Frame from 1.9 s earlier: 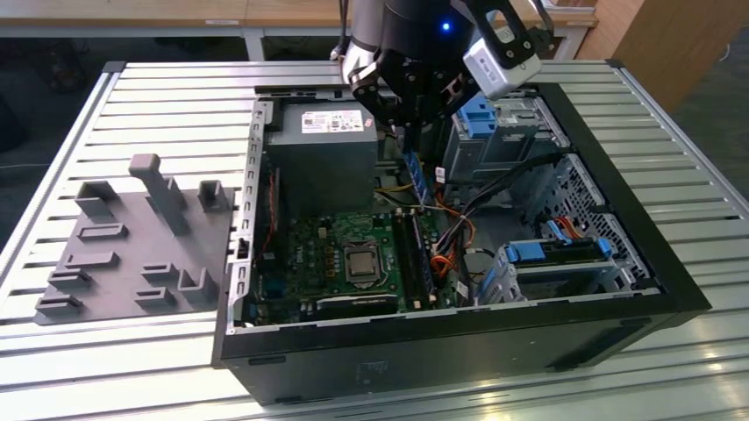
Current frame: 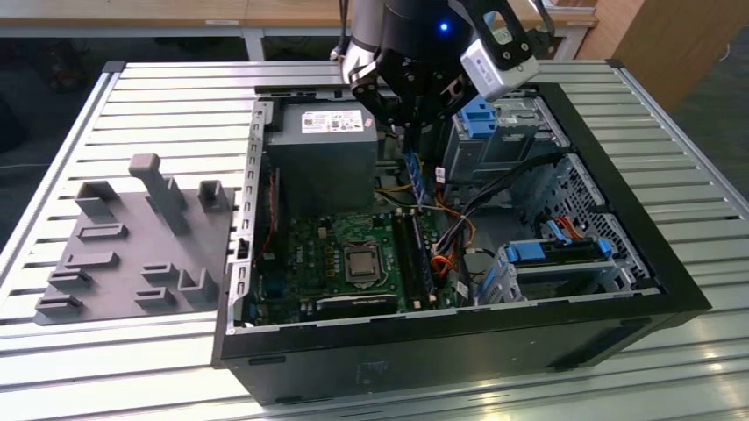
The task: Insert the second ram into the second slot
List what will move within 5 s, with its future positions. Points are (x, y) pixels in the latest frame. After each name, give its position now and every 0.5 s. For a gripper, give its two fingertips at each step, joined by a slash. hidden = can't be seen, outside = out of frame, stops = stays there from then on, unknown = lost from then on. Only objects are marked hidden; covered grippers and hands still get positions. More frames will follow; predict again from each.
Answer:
blue RAM stick: (414, 167) (414, 170) (413, 173) (412, 175) (412, 178) (412, 181) (411, 184) (411, 187) stops
black robot gripper: (406, 152)/(414, 151) (406, 154)/(414, 153) (405, 157)/(414, 156) (405, 159)/(413, 158) (405, 162)/(413, 160) (405, 164)/(413, 163) (404, 168)/(412, 167) (404, 171)/(412, 169) stops

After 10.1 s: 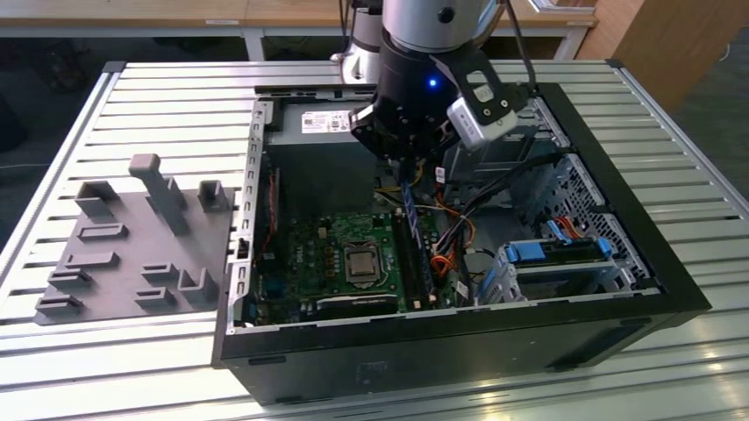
blue RAM stick: (408, 202) (408, 204) (408, 206) (408, 209) (408, 213) (407, 220) (407, 223) (407, 225) stops
black robot gripper: (403, 185)/(411, 184) (402, 186)/(410, 185) (401, 188)/(410, 187) (401, 192)/(410, 191) (401, 197)/(410, 196) (401, 203)/(410, 202) (401, 207)/(410, 206) (401, 210)/(410, 209) stops

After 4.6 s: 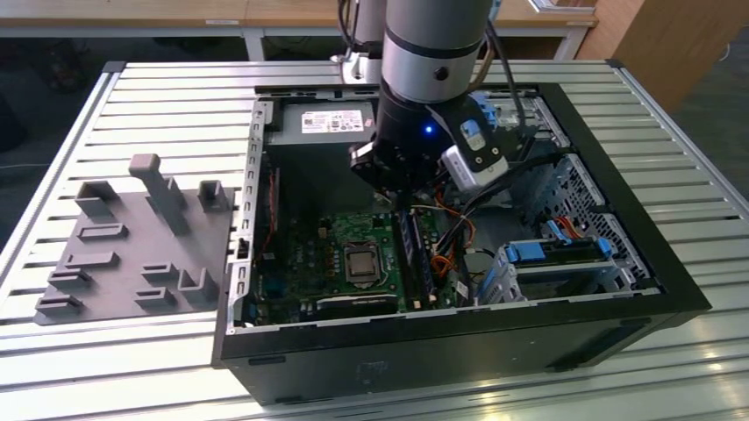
blue RAM stick: (407, 228) (407, 230) (406, 231) (407, 233) (407, 234) (407, 236) (407, 239) (406, 242) stops
black robot gripper: (400, 213)/(408, 212) (400, 214)/(408, 213) (400, 216)/(409, 215) (401, 218)/(409, 217) (401, 220)/(409, 219) (401, 222)/(410, 221) (401, 225)/(409, 224) (400, 228)/(408, 227) stops

